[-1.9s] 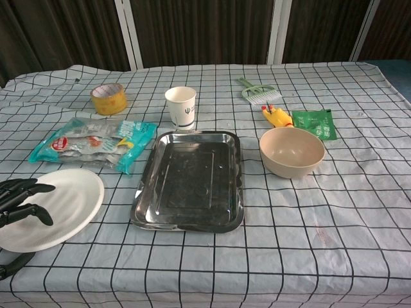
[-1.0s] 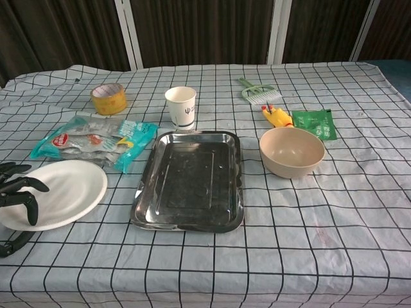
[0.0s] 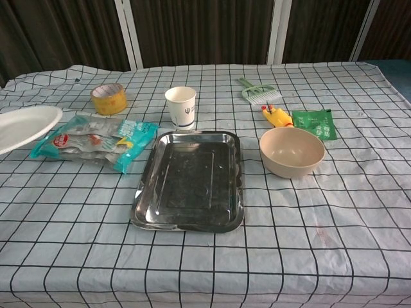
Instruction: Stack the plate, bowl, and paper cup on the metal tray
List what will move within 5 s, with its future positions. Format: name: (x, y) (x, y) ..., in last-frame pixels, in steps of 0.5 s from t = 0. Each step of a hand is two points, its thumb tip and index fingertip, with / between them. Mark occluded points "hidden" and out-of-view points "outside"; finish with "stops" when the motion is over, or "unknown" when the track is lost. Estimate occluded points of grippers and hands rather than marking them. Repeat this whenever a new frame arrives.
white paper plate: (8, 132) (104, 127) (177, 147) (192, 158) (187, 167) (185, 172) (184, 178) (184, 177) stops
left robot hand: outside (112, 151)/(111, 144) (149, 173)/(150, 166) (170, 180)/(172, 175) (167, 188)/(168, 183) (163, 196)/(176, 175) (164, 207)/(180, 163) (160, 210)/(180, 147) (166, 215)/(190, 141) (168, 206)/(200, 137) (91, 185)/(125, 112)

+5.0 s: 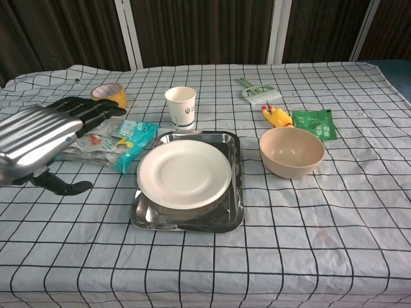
white paper plate: (184, 175) (184, 175) (184, 175) (184, 175) (184, 175) (185, 174) (193, 172) (197, 171) stops
right robot hand: outside outside (250, 153)/(216, 142) (176, 161)/(151, 159) (156, 167)/(136, 167) (152, 172)/(133, 172) (159, 167)/(140, 164) (182, 157)/(160, 123) (295, 158)/(261, 117) (334, 177)/(304, 145) (323, 175)/(317, 166)

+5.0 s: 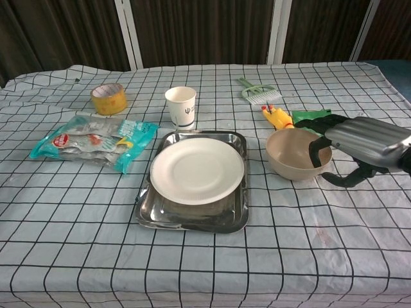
beige bowl: (299, 154) (286, 146) (221, 131) (199, 144) (195, 153) (198, 155) stops
white paper cup: (181, 108) (181, 108) (181, 108) (181, 108) (181, 108) (181, 108) (181, 108) (181, 108) (181, 108) (187, 108) (194, 103)
right robot hand: (323, 175)/(317, 166) (303, 155)/(297, 138) (238, 142)/(231, 124) (215, 156)/(207, 140) (214, 171)/(201, 151) (231, 157)/(212, 128) (236, 124)/(221, 94) (210, 111)/(199, 84) (187, 123)/(181, 101) (193, 116)/(194, 108) (191, 116)/(194, 110)

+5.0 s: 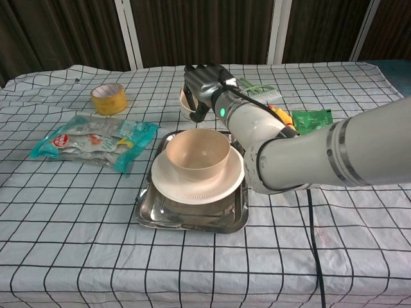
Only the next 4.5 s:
white paper cup: (194, 103) (189, 76) (213, 70) (220, 119) (205, 138) (199, 146) stops
right robot hand: (191, 116)/(194, 110) (187, 93)/(190, 87) (216, 87)/(220, 80) (223, 130)/(227, 123) (207, 148)/(211, 141) (201, 153)/(201, 147) (201, 139)/(187, 127) (241, 138)/(213, 98) (358, 150)/(315, 92) outside

